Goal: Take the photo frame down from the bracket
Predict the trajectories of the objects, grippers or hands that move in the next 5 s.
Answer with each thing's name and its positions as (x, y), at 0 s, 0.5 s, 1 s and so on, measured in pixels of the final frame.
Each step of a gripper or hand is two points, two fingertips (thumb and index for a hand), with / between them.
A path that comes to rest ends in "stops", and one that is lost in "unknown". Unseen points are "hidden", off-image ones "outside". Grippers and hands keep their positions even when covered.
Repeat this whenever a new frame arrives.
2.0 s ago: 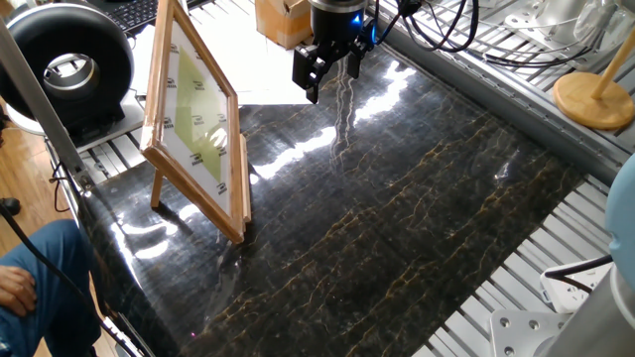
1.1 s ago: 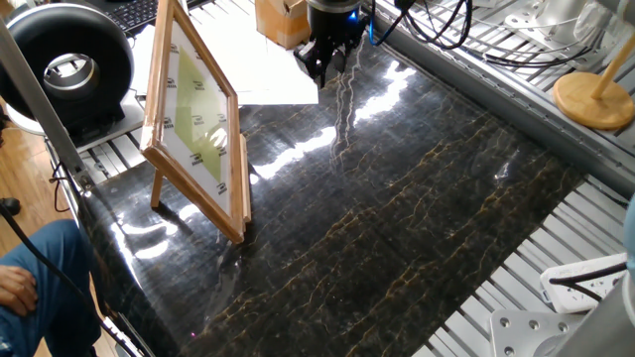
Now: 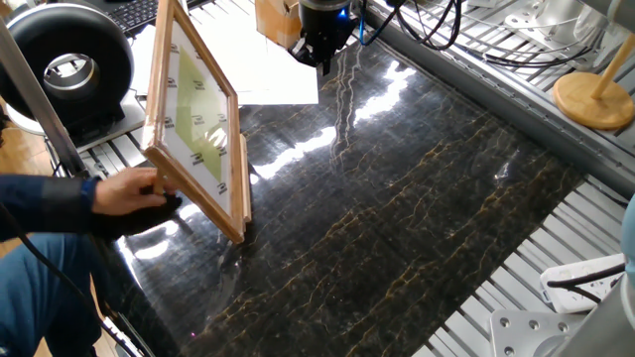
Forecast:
wooden photo frame: (195, 119) (195, 119) (195, 119) (192, 121) (196, 120) (210, 121) (232, 119) (239, 119) stops
small wooden easel: (202, 150) (202, 150) (202, 150) (200, 152) (203, 151) (215, 152) (236, 151) (242, 151) stops
hand on the left: (166, 200)/(176, 187) (165, 201)/(174, 188) (164, 201)/(173, 188) (166, 238)/(171, 203) (220, 226)/(220, 193) (233, 228)/(232, 193) (254, 227)/(250, 190) (259, 226)/(254, 189) stops
gripper: (322, 72)/(322, 71) (323, 73)/(324, 73) (324, 75)/(325, 74) (324, 75)/(325, 75) (325, 75)/(325, 75) (317, 69)/(318, 69) (328, 80)/(328, 80) (335, 91)/(335, 91) (334, 105)/(334, 105) (334, 108)/(335, 108) (339, 113)/(339, 113)

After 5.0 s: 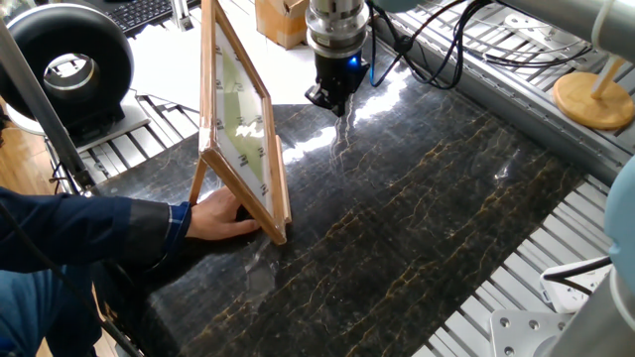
wooden photo frame: (241, 119) (241, 119) (241, 119) (241, 119) (241, 119) (242, 119) (248, 117) (255, 115) (243, 119) stops
hand on the left: (261, 225)/(256, 188) (261, 225)/(256, 188) (261, 225)/(256, 188) (261, 225)/(256, 188) (261, 225)/(256, 188) (261, 225)/(256, 188) (261, 225)/(257, 188) (260, 222)/(259, 186) (250, 225)/(253, 192) (210, 156)/(214, 127) (213, 147)/(219, 123)
hand on the right: outside outside outside outside outside outside outside (174, 292)/(224, 292) (255, 229)/(300, 236) (267, 230)/(310, 233) (268, 230)/(312, 232)
gripper: (338, 113)/(339, 113) (346, 117)/(347, 117) (350, 118)/(350, 118) (350, 118)/(350, 118) (335, 108)/(335, 108) (323, 93)/(323, 93) (326, 75)/(327, 75) (311, 66)/(311, 65) (293, 49)/(293, 48) (293, 45)/(294, 45) (280, 28)/(300, 19)

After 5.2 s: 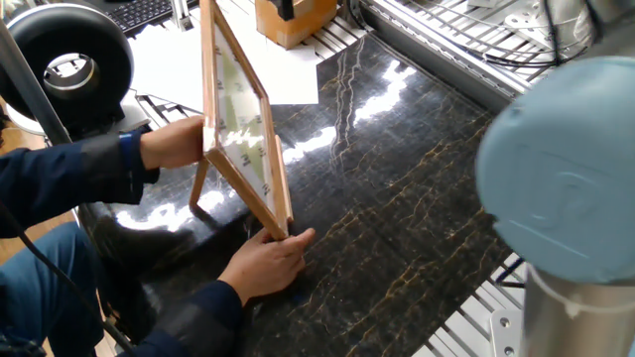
wooden photo frame: (243, 119) (301, 114) (400, 103) (435, 101) stops
small wooden easel: (245, 151) (299, 145) (387, 134) (418, 134) stops
hand on the left: (214, 144)/(220, 122) (275, 136)/(283, 112) (384, 120)/(395, 95) (414, 122)/(420, 93) (302, 185)/(311, 172) (275, 210)/(283, 202) (254, 230)/(261, 226) stops
hand on the right: (268, 230)/(313, 231) (277, 236)/(316, 233) (284, 234)/(307, 227) (281, 232)/(302, 225) (281, 231)/(300, 224) (280, 232)/(295, 225) (279, 232)/(291, 226) (279, 232)/(290, 226) (282, 231)/(296, 226) (297, 227)/(328, 229) (364, 139)/(390, 150)
gripper: (269, 23)/(296, 11) (247, 19)/(275, 8) (245, 17)/(276, 5) (264, 15)/(291, 0) (306, 12)/outside (318, 13)/outside (317, 12)/(317, 12) (345, 1)/outside (380, 3)/outside (410, 17)/(383, 5) (427, 29)/(392, 20)

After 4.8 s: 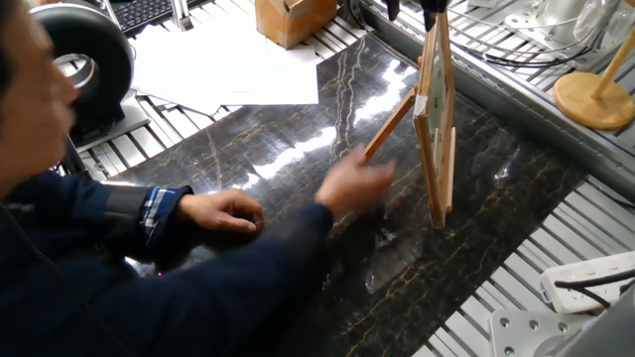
wooden photo frame: (435, 101) (426, 95) (425, 89) stops
small wooden easel: (418, 134) (412, 126) (412, 122) stops
hand on the left: (255, 228)/(261, 230) (250, 224)/(258, 217) (247, 223)/(256, 211) (246, 229)/(255, 220) (250, 233)/(258, 231) stops
hand on the right: (361, 149)/(393, 164) (369, 124)/(386, 130) (362, 117)/(376, 121) (296, 171)/(315, 167) (267, 231)/(279, 226) (260, 255)/(269, 250) stops
gripper: (424, 27)/(391, 17) (428, 33)/(392, 27) (421, 41)/(387, 35) (412, 48)/(381, 36) (410, 47)/(382, 34) (420, 48)/(393, 34) (428, 36)/(402, 21) (425, 33)/(398, 18) (430, 38)/(402, 24) (423, 44)/(399, 32) (418, 47)/(400, 38)

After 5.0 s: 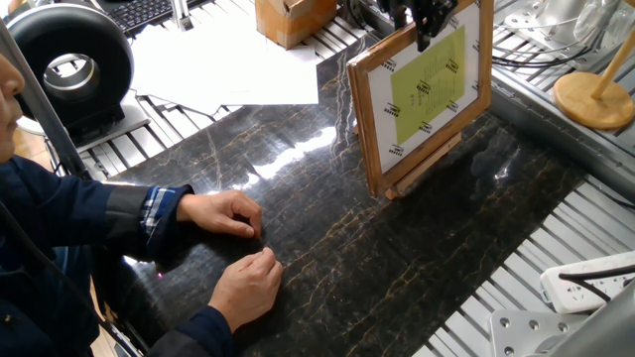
wooden photo frame: (426, 88) (427, 87) (429, 85) (443, 94) (454, 95) (464, 89) (468, 103) (458, 130) (403, 164) (350, 181) (333, 187)
hand on the left: (253, 234)/(259, 236) (253, 234)/(259, 236) (253, 234)/(259, 236) (253, 234)/(259, 236) (253, 234)/(259, 236) (253, 234)/(259, 236) (253, 234)/(259, 236) (253, 234)/(259, 236) (248, 235)/(250, 229) (234, 253)/(241, 237) (198, 242)/(201, 228)
hand on the right: (260, 255)/(269, 250) (260, 255)/(269, 250) (260, 255)/(269, 250) (260, 255)/(269, 250) (260, 255)/(269, 250) (260, 255)/(269, 250) (260, 255)/(269, 250) (260, 255)/(269, 250) (261, 261)/(270, 256) (214, 315)/(227, 308) (213, 315)/(223, 313)
gripper: (419, 47)/(399, 36) (409, 43)/(406, 42) (412, 39)/(412, 38) (433, 37)/(433, 37) (447, 35)/(446, 35) (456, 25)/(455, 25) (465, 32)/(464, 32) (456, 54)/(456, 53) (414, 86)/(415, 85) (355, 111)/(356, 110) (309, 127)/(309, 126)

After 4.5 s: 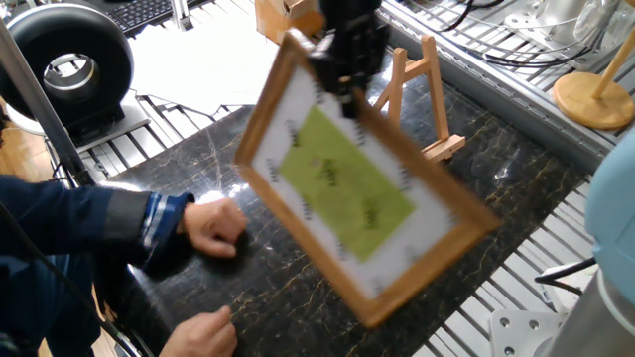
wooden photo frame: (350, 181) (333, 187) (316, 192) (308, 197) (338, 195) (359, 188) (359, 193) (354, 199) (348, 206) (342, 212) (335, 219)
hand on the left: (234, 253)/(241, 237) (198, 242)/(201, 228) (161, 230)/(161, 219) (132, 221)/(129, 212) stops
hand on the right: (214, 315)/(227, 308) (213, 315)/(223, 313) (211, 315)/(219, 318) stops
gripper: (355, 111)/(356, 110) (308, 127)/(309, 126) (298, 136)/(299, 135) (303, 134)/(304, 134) (330, 128)/(331, 128) (349, 125)/(350, 124) (346, 134)/(347, 133) (344, 139)/(344, 139) (339, 144)/(340, 144) (332, 150)/(333, 149) (326, 155)/(326, 154)

